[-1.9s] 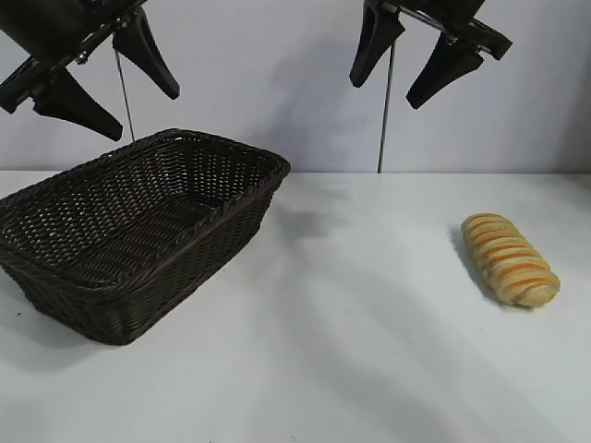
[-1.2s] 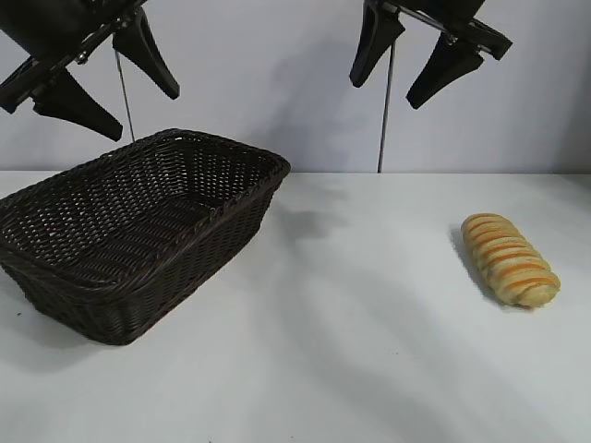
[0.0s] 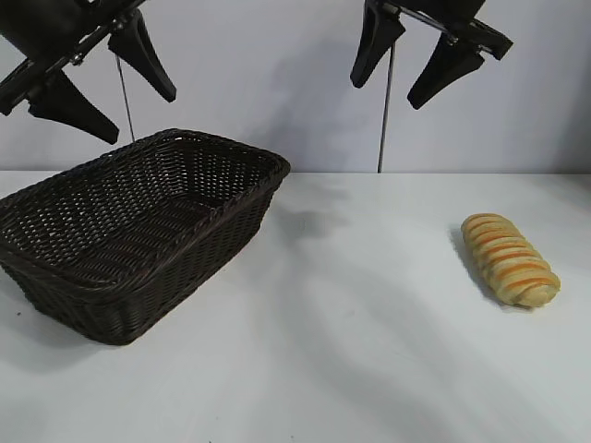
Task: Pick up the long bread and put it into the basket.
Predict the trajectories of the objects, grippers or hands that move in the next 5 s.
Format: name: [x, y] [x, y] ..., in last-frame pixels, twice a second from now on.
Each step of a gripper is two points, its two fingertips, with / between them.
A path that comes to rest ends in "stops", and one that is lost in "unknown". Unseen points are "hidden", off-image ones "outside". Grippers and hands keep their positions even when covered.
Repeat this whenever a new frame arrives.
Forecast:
dark wicker basket: [139, 232] [139, 232] [139, 232] [139, 232] [139, 232] [139, 232] [139, 232] [147, 230] [161, 229] [176, 216] [195, 219]
left gripper: [115, 142]/[173, 100] [72, 175]/[138, 131] [15, 202]/[88, 154] [1, 219]/[34, 173] [0, 241]/[29, 191] [1, 287]/[58, 230] [19, 298]/[67, 263] [42, 289]/[54, 274] [48, 280]/[59, 266] [48, 249]/[60, 236] [66, 227]/[81, 218]

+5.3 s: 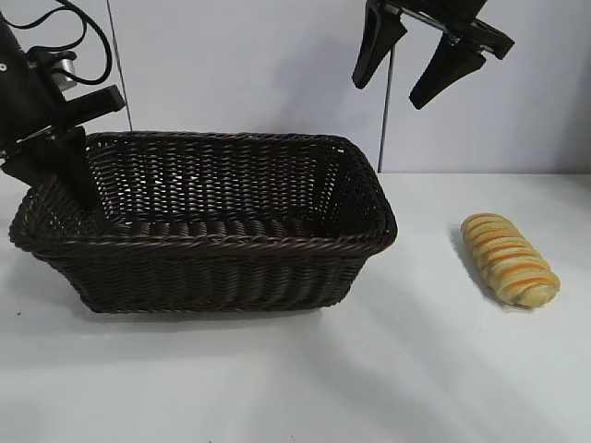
dark wicker basket: [206, 221] [226, 242] [230, 247] stops
left gripper: [76, 215]/[92, 208] [104, 228]/[121, 222] [108, 235]/[132, 228] [95, 238]/[141, 232] [64, 170]/[122, 157] [84, 129]/[136, 101] [96, 130]/[146, 96] [97, 137]/[147, 103] [98, 144]/[148, 110] stops
right gripper: [358, 88]/[416, 108] [358, 88]/[416, 108] [358, 88]/[416, 108] [358, 88]/[416, 108] [358, 88]/[416, 108] [358, 88]/[416, 108] [376, 92]/[435, 108] [400, 98]/[461, 108] [424, 103]/[487, 109] [459, 146]/[523, 149] [495, 204]/[561, 205]

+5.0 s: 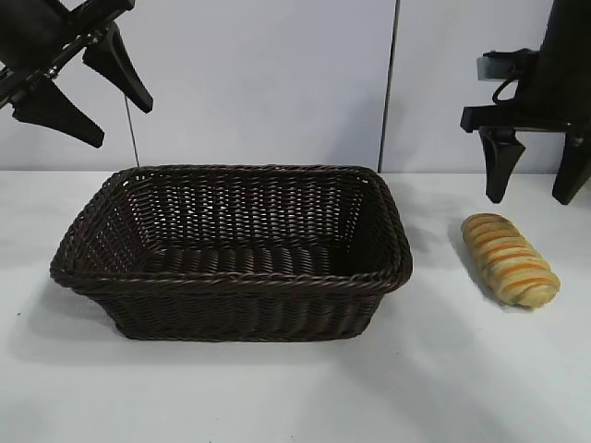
long striped bread: [509, 259] [511, 258] [512, 258] [514, 257] [508, 177] [469, 124] [377, 134] [290, 143] [269, 159] [271, 202] [273, 245]
right gripper: [495, 202]/[561, 203] [496, 223]/[553, 222] [497, 245]/[545, 241] [498, 266]/[537, 260] [490, 187]/[531, 181] [450, 134]/[491, 127] [361, 148]/[400, 138] [281, 163]/[317, 144] [263, 171]/[299, 149] [255, 190]/[302, 171] [247, 209]/[306, 192]

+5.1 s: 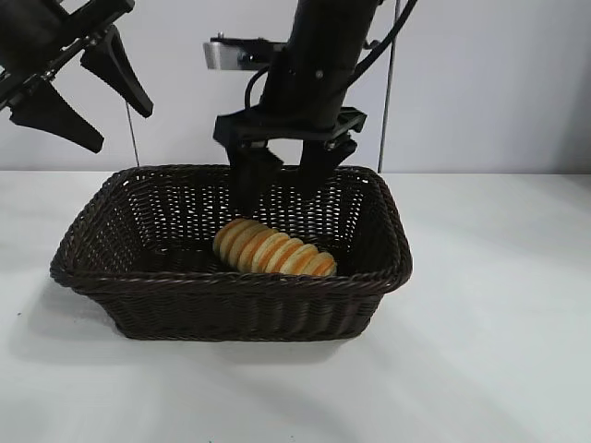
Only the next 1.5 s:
right gripper: [246, 214]/[307, 197] [298, 131]/[361, 135] [337, 84]/[402, 102] [335, 83]/[400, 102]

